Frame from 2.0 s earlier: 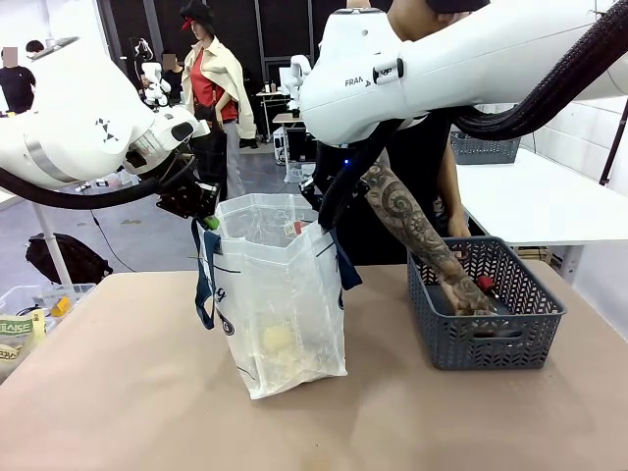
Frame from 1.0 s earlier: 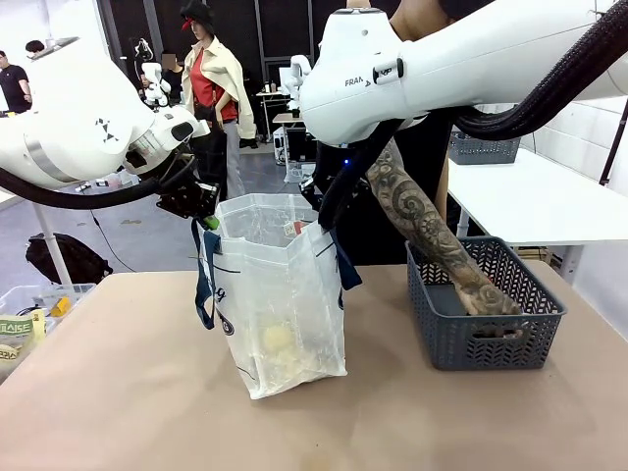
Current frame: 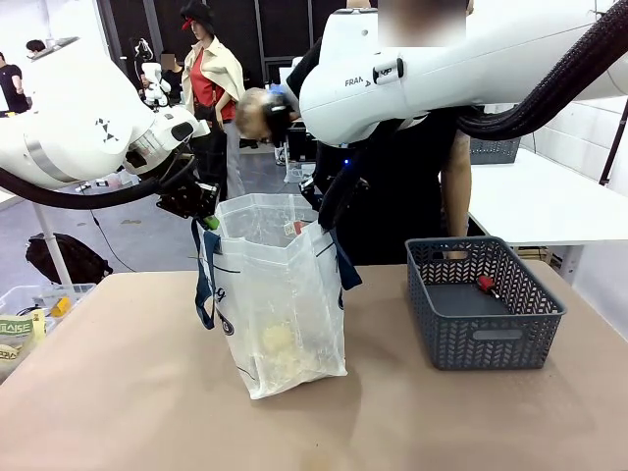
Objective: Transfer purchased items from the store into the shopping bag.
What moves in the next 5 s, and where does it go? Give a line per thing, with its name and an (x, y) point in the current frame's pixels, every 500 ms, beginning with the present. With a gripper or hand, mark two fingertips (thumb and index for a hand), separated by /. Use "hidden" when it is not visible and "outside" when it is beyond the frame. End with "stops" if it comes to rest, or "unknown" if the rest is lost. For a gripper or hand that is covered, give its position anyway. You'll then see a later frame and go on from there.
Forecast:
gray perforated plastic basket: (485, 303) (485, 303) (485, 303) (485, 303) (485, 303) (485, 303) (485, 303) (485, 303) (485, 303) (485, 303) (480, 284)
small red-handled screwdriver: (488, 287) (488, 287) (488, 287) (484, 279) (468, 244) (302, 210) hidden hidden hidden hidden hidden
hand on the left: (272, 110)/(258, 132) (275, 214)/(262, 228) (348, 202)/(347, 210) (476, 253)/(479, 265) (469, 234)/(465, 252) (312, 210)/(293, 215) (290, 176)/(275, 180) (345, 235)/(339, 239) (364, 235)/(353, 244) (416, 245)/(394, 266) (411, 239)/(404, 269)
hand on the right: (446, 253)/(455, 261) (439, 252)/(447, 261) (439, 252)/(446, 261) (443, 252)/(451, 261) (444, 251)/(452, 260) (448, 252)/(456, 260) (450, 252)/(458, 260) (454, 251)/(462, 260) (454, 250)/(461, 259) (456, 238)/(466, 249) (466, 225)/(485, 225)
robot's left gripper: (215, 227)/(215, 227) (215, 227)/(215, 227) (215, 227)/(215, 227) (215, 227)/(215, 227) (215, 227)/(215, 227) (215, 227)/(215, 227) (215, 227)/(215, 227) (216, 227)/(216, 227) (237, 220)/(237, 220) (252, 219)/(252, 220) (264, 218)/(254, 224)
robot's right gripper: (329, 226)/(329, 226) (329, 226)/(329, 226) (329, 226)/(329, 226) (329, 226)/(329, 226) (329, 226)/(329, 226) (329, 226)/(329, 226) (329, 226)/(329, 226) (329, 226)/(328, 226) (317, 232)/(317, 232) (317, 230)/(316, 230) (310, 229)/(309, 229)

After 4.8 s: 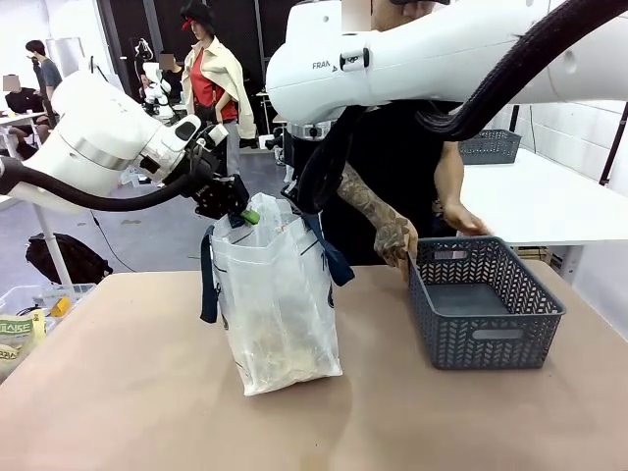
translucent white shopping bag with blue handles: (279, 297) (282, 299) (282, 301) (280, 302) (284, 306) stops
gray perforated plastic basket: (485, 303) (472, 255) (504, 201) (540, 188) (560, 189) stops
gray perforated plastic basket: (484, 146) (484, 146) (484, 146) (484, 146) (484, 146) (484, 146) (484, 146) (486, 143) (507, 153) (523, 165) (528, 168)
hand on the left: (417, 253)/(408, 280) (402, 219)/(397, 253) (452, 187)/(455, 211) (512, 182)/(513, 199) (545, 183)/(545, 201) (492, 211)/(496, 223) (419, 245)/(430, 251) (403, 257)/(411, 267) (407, 259)/(415, 271) stops
hand on the right: (467, 233)/(488, 236) (465, 214)/(481, 209) (468, 176)/(478, 171) outside outside outside (475, 143)/(482, 144) (479, 141)/(487, 141) (499, 148)/(506, 144) (515, 159)/(523, 154) (520, 163)/(530, 158)
robot's left gripper: (258, 222)/(253, 225) (272, 208)/(258, 220) (277, 210)/(262, 225) (280, 212)/(267, 228) (282, 199)/(271, 217) (281, 193)/(270, 212) (279, 192)/(268, 211) (279, 192)/(268, 214) (283, 188)/(274, 209) (282, 202)/(278, 210) (280, 208)/(280, 208)
robot's right gripper: (311, 227)/(311, 227) (312, 233)/(311, 233) (307, 235)/(306, 235) (306, 233)/(306, 233) (285, 236)/(285, 236) (282, 235)/(282, 236) (280, 233)/(280, 233) (278, 235)/(278, 235) (278, 237)/(277, 237) stops

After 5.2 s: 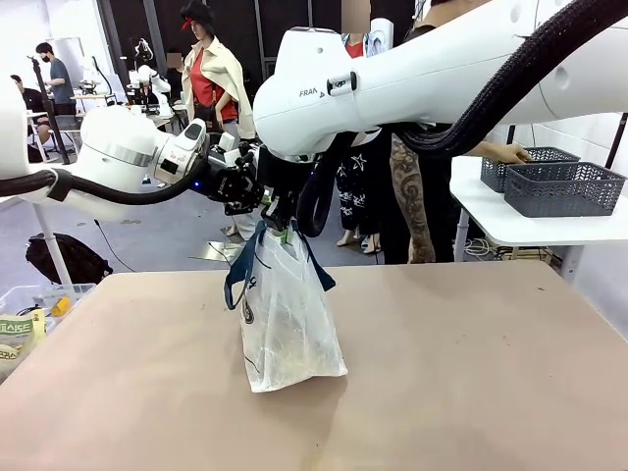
hand on the left: (410, 264)/(419, 275) (397, 262)/(406, 272) (366, 254)/(377, 264) (367, 254)/(376, 263) (379, 252)/(386, 261) (395, 254)/(402, 263) (411, 257)/(420, 267) (425, 260)/(434, 270) (428, 261)/(438, 272) stops
hand on the right: (522, 163)/(532, 158) (442, 179)/(447, 175) outside outside outside outside outside outside outside outside outside
robot's left gripper: (280, 208)/(280, 208) (276, 206)/(276, 206) (280, 202)/(276, 208) (284, 199)/(274, 211) (289, 210)/(276, 221) (283, 221)/(277, 226) (280, 223)/(280, 223) (280, 222)/(280, 222) (279, 221)/(278, 221) (272, 224)/(272, 225) (273, 225)/(273, 225)
robot's right gripper: (279, 242)/(279, 242) (279, 243)/(279, 243) (277, 244)/(277, 244) (277, 246)/(277, 246) (277, 246)/(276, 247) (277, 246)/(277, 246) (277, 246)/(277, 246) (280, 241)/(271, 248) (295, 229)/(268, 247) (342, 205)/(295, 222) (459, 201)/(404, 196)

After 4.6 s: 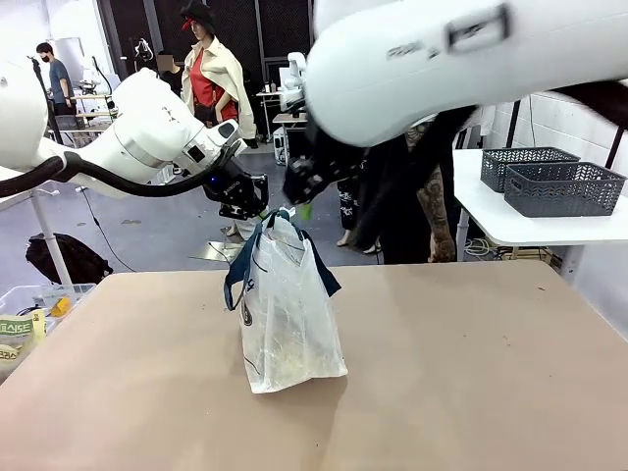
translucent white shopping bag with blue handles: (287, 305) (288, 305) (288, 305) (290, 302) (291, 301) (290, 301) (290, 300) (289, 299) (289, 300) (289, 302) (273, 302)
robot's left gripper: (273, 225)/(272, 225) (272, 226)/(272, 226) (268, 231)/(268, 231) (272, 232)/(272, 232) (291, 227)/(288, 228) (295, 196)/(275, 203) (298, 196)/(261, 206) (302, 207)/(262, 214) (297, 213)/(268, 217) (286, 216)/(276, 218) (278, 217)/(278, 217)
robot's right gripper: (361, 197)/(311, 211) (484, 211)/(429, 201) (530, 256)/(483, 228) stops

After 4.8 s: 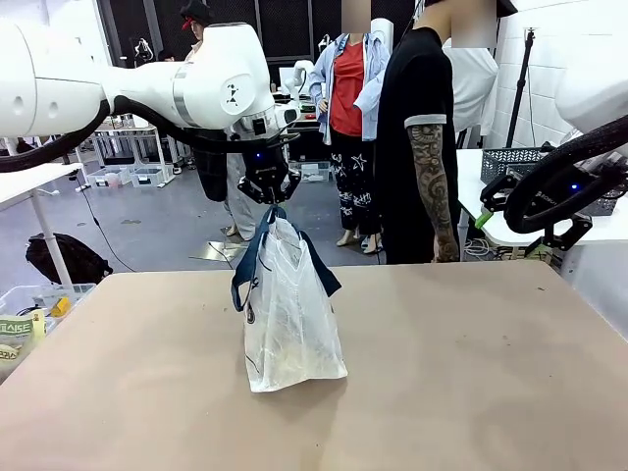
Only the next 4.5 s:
translucent white shopping bag with blue handles: (289, 302) (248, 301) (207, 300) (133, 302) (70, 292) (63, 297) (84, 300) stops
robot's left gripper: (280, 217)/(280, 218) (268, 203)/(267, 203) (204, 193)/(204, 194) (136, 196)/(135, 196) (58, 196)/(57, 196) (52, 197)/(50, 198) (64, 171)/(40, 185) (160, 150)/(115, 169) (232, 217)/(186, 219) (239, 220)/(195, 222)

